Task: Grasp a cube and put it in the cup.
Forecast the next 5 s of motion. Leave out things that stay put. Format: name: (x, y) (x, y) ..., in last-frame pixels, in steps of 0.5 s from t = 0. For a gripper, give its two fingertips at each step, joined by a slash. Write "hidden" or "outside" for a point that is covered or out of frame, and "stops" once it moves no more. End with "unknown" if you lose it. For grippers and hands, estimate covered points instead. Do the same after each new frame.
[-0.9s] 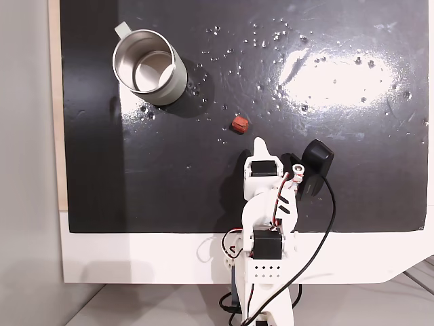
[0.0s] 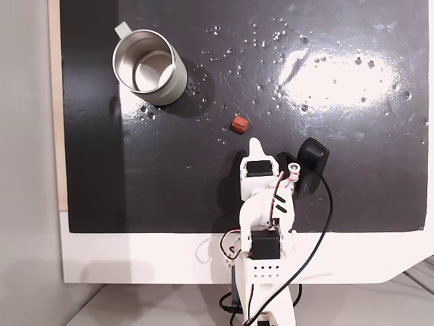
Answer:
gripper: (257, 141)/(257, 141) (254, 133)/(254, 133) (247, 115)/(247, 115) (240, 130)/(240, 129) (251, 126)/(251, 126) (258, 112)/(258, 112) (251, 121)/(249, 119) (250, 123)/(234, 106) (250, 128)/(233, 113) (250, 130)/(235, 115) (250, 134)/(236, 120)

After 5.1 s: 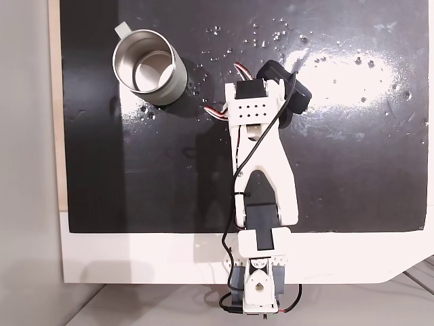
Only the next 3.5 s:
gripper: (250, 134)/(236, 120) (248, 131)/(241, 124) (247, 130)/(240, 124) (247, 122)/(240, 115) (248, 109)/(239, 100) (210, 69)/(203, 59) (171, 59)/(163, 50) (156, 63)/(148, 55)

